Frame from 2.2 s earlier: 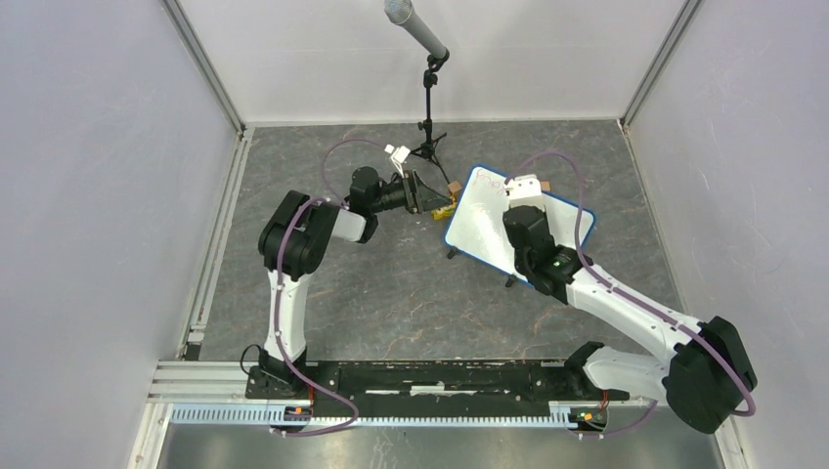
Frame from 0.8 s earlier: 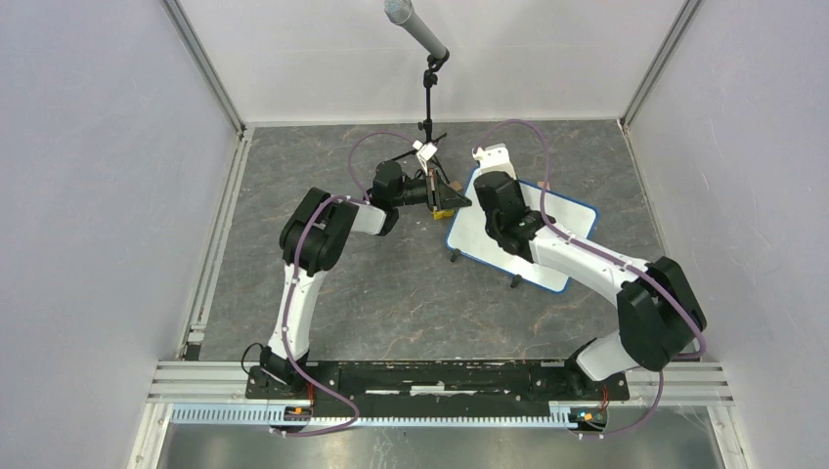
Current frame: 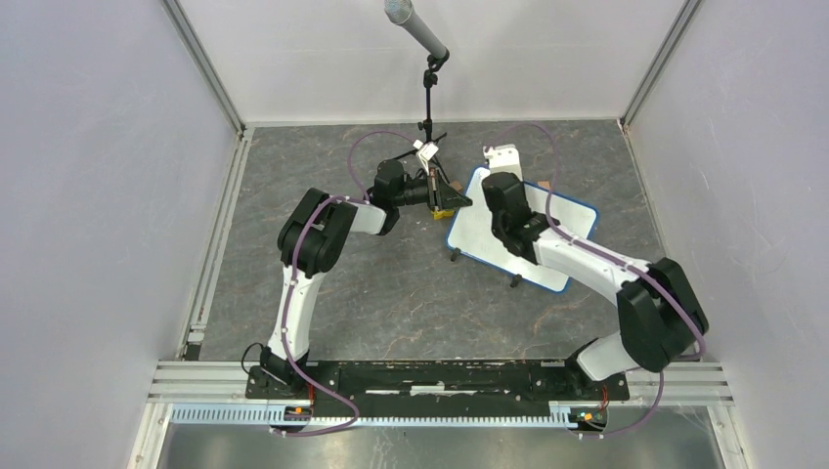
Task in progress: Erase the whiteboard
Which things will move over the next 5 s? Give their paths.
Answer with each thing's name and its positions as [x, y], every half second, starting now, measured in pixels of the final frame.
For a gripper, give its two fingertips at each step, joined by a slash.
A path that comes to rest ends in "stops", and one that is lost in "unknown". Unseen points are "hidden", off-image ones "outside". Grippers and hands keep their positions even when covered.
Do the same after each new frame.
robot's right gripper: [509, 192]/[513, 191] [493, 187]/[497, 186] [491, 182]/[495, 181] [519, 193]/[524, 192] [487, 175]/[492, 174] [511, 183]/[515, 182] [472, 176]/[476, 175] [499, 186]/[504, 186] [467, 183]/[471, 182] [501, 197]/[505, 197] [468, 189]/[472, 187]

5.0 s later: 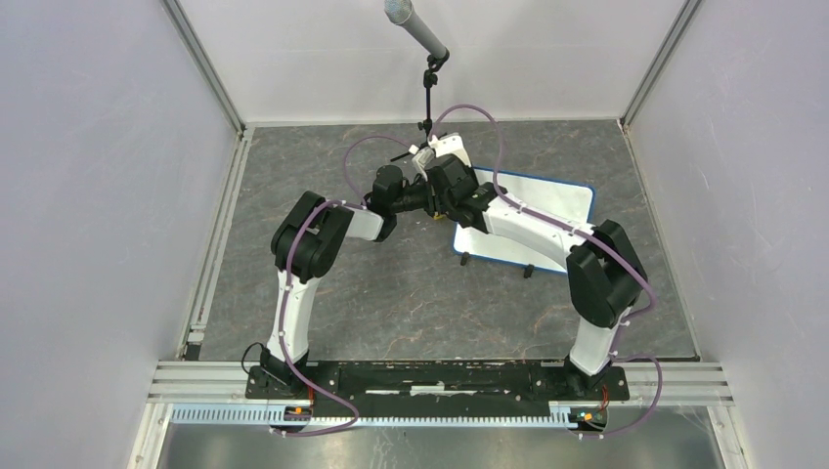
robot's left gripper: [466, 204]/[466, 204] [467, 204]/[467, 204] [467, 204]/[467, 204] [468, 204]/[468, 204] [465, 203]/[465, 203] [465, 203]/[465, 203] [464, 202]/[464, 203] [463, 203]/[464, 203] [460, 202]/[460, 202] [459, 203]/[459, 203] [439, 218]/[449, 219]
robot's right gripper: [468, 189]/[472, 187] [498, 200]/[502, 199] [466, 178]/[470, 176] [550, 199]/[555, 199] [499, 190]/[504, 189] [554, 222]/[559, 222] [481, 220]/[486, 220] [547, 222]/[552, 223] [464, 220]/[468, 219] [531, 221]/[536, 221] [500, 244]/[504, 242]

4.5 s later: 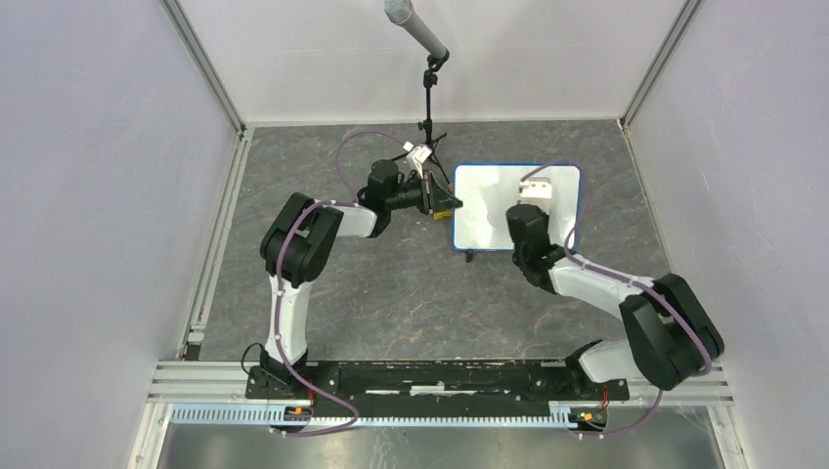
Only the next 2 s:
robot's left gripper: [459, 203]/[459, 203] [441, 216]/[451, 217] [396, 234]/[413, 237] [365, 237]/[385, 243] [337, 210]/[365, 217]
robot's right gripper: [527, 219]/[532, 220] [503, 241]/[508, 240] [477, 298]/[480, 295] [470, 316]/[496, 294] [481, 246]/[518, 223]

